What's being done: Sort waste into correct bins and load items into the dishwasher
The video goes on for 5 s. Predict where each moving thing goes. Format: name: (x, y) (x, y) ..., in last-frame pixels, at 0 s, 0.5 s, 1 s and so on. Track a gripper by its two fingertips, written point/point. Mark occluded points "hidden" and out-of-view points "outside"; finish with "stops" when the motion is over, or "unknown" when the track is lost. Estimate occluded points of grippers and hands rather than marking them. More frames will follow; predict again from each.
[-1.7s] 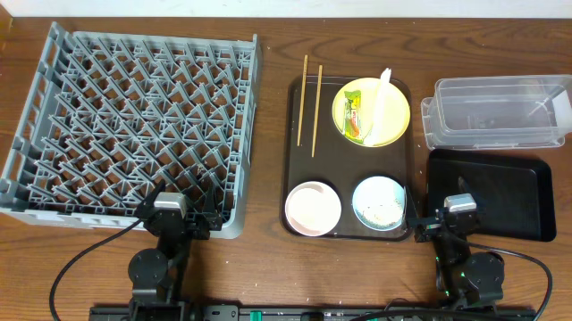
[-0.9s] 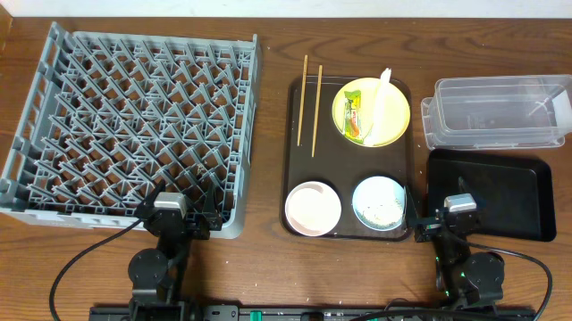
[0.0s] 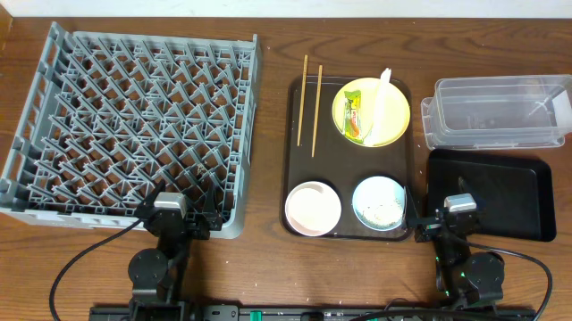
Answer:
green snack wrapper: (353, 115) (353, 115) (353, 115) (353, 115) (353, 115) (353, 115) (353, 115) (353, 115) (356, 115) (376, 93) (434, 87)
robot's left gripper: (165, 181)/(211, 184) (165, 181)/(211, 184) (165, 181)/(211, 184) (165, 181)/(212, 184) (156, 171)/(205, 174) (143, 138)/(197, 138) (160, 126)/(210, 124) (166, 128)/(213, 124) stops
robot's right gripper: (406, 187)/(456, 180) (406, 187)/(456, 180) (406, 187)/(456, 180) (406, 187)/(456, 179) (411, 180)/(464, 171) (412, 135)/(468, 122) (381, 93)/(426, 91) (355, 107)/(373, 107) (351, 122)/(359, 122) (363, 106)/(363, 106) (477, 93)/(477, 93)

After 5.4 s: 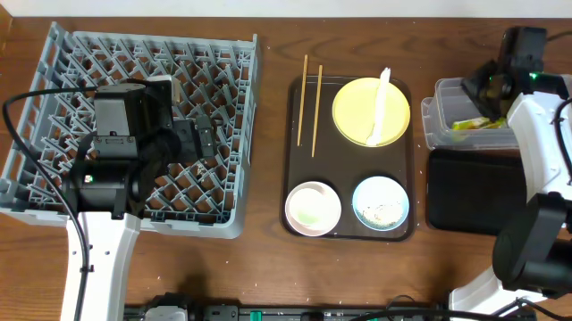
rolled white napkin: (379, 107) (379, 107) (379, 107) (395, 105) (469, 103) (487, 117) (483, 122) stops
white cup: (310, 208) (310, 208) (310, 208) (310, 208) (310, 208) (310, 208) (310, 208) (310, 208) (310, 208) (316, 211) (317, 168)
robot's left gripper: (166, 128)/(214, 124) (166, 128)/(214, 124) (166, 128)/(214, 124) (166, 128)/(214, 124) (166, 128)/(214, 124) (166, 128)/(214, 124) (166, 127)/(214, 124) (182, 136)/(227, 134) (176, 140)/(221, 135) (174, 142)/(215, 134) (210, 131)/(241, 127)
robot's right gripper: (469, 79)/(479, 93) (369, 96)/(394, 99) (372, 113)/(383, 114) (385, 95)/(385, 95) (479, 96)/(479, 96) (485, 106)/(493, 123) (436, 56)/(453, 68) (331, 140)/(350, 136) (319, 194)/(336, 185) (323, 213)/(323, 213) (333, 159)/(333, 159)

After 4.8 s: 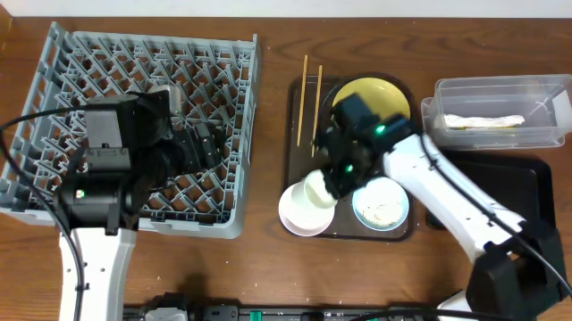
white cup: (320, 190) (313, 136) (298, 126) (256, 146) (200, 165) (144, 183) (125, 191) (128, 194) (133, 196) stops
robot's left gripper: (189, 141)/(224, 134) (249, 111)/(267, 118) (282, 127)/(290, 137) (285, 130)/(292, 137) (186, 159)/(209, 147) (103, 201)/(126, 175) (109, 198)/(130, 175) (108, 205)/(137, 175) (127, 168)/(158, 142) (144, 136)/(183, 122) (145, 139)/(183, 124)
robot's right gripper: (329, 188)/(329, 188) (326, 115)/(326, 115) (298, 123)/(298, 123) (289, 132)/(287, 121) (342, 109)/(359, 103) (349, 112)/(371, 106) (350, 113)/(374, 107) (349, 115)/(373, 109) (353, 132)/(380, 131) (347, 197)/(367, 200) (351, 197)/(361, 200)

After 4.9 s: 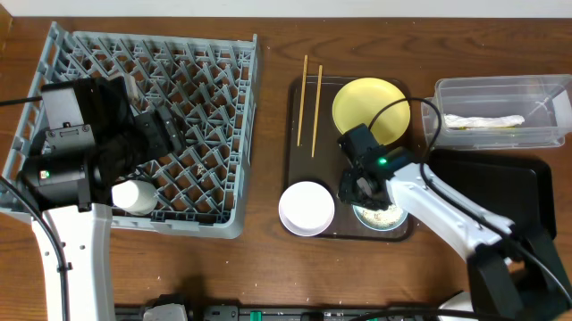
light blue bowl: (380, 203) (391, 203) (419, 175) (447, 164) (460, 161) (463, 158) (463, 157) (462, 159) (438, 167) (399, 180) (371, 190)
rice and food scraps: (382, 212) (389, 210) (423, 185) (452, 179) (458, 193) (456, 200) (457, 199) (457, 199) (457, 198) stops
robot's left gripper: (145, 137)/(183, 122) (145, 140)/(183, 126) (144, 141)/(183, 127) (144, 141)/(183, 127) (144, 141)/(182, 127) (144, 141)/(182, 127) (143, 140)/(182, 126) (143, 138)/(182, 124) (143, 138)/(182, 124) (154, 136)/(194, 126) (192, 126)/(232, 126)
robot's right gripper: (348, 194)/(361, 199) (364, 194)/(364, 194) (395, 151)/(395, 151) (445, 156)/(445, 156) (461, 158)/(461, 158) (462, 157)/(462, 157) (463, 155)/(463, 155) (461, 157)/(461, 157) (459, 159)/(459, 159) (383, 180)/(383, 180) (345, 207)/(365, 201)

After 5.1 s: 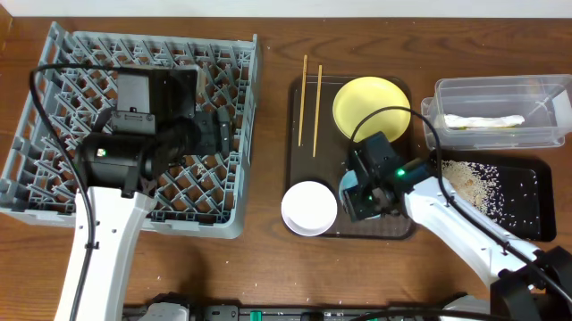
light blue bowl: (366, 192) (366, 180) (364, 186) stops
wooden chopstick: (302, 101) (302, 101) (302, 101) (302, 101) (302, 101) (307, 102) (306, 89) (238, 85) (229, 111) (235, 129) (236, 128)
robot's left gripper: (195, 122)/(236, 122) (253, 106)/(286, 111) (292, 99)/(313, 104) (296, 112)/(307, 114) (299, 114)/(306, 116) (303, 118)/(305, 118) (301, 111)/(302, 111) (230, 103)/(233, 103) (227, 131)/(232, 131) (227, 137)/(236, 138) (279, 91)/(297, 97)
robot's right gripper: (346, 207)/(371, 199) (391, 122)/(425, 126) (392, 128)/(424, 135) stops

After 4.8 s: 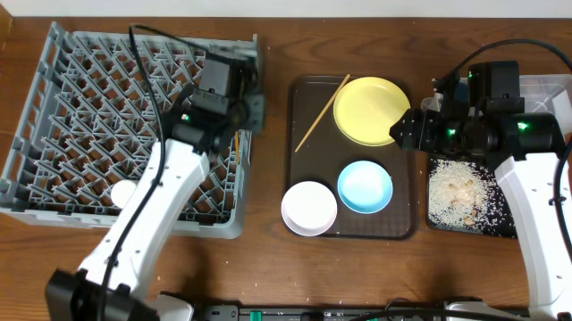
wooden chopstick: (322, 112) (321, 112) (321, 112) (319, 112) (268, 107) (240, 125) (236, 131) stops
robot's left gripper: (248, 95)/(264, 98) (306, 105)/(322, 113) (309, 121)/(320, 127) (311, 126)/(312, 127) (266, 115)/(268, 116) (231, 136)/(233, 136) (232, 136)/(237, 137) (220, 121)/(243, 124) (194, 111)/(241, 119) (244, 125)/(279, 136) (316, 139)/(342, 153)
robot's right gripper: (391, 131)/(423, 139) (391, 131)/(423, 139) (391, 128)/(423, 136) (391, 129)/(422, 137) (391, 129)/(422, 137) (391, 132)/(423, 140) (391, 132)/(423, 140) (391, 132)/(423, 140) (381, 149)/(406, 154) (418, 136)/(443, 149) (478, 131)/(501, 168)

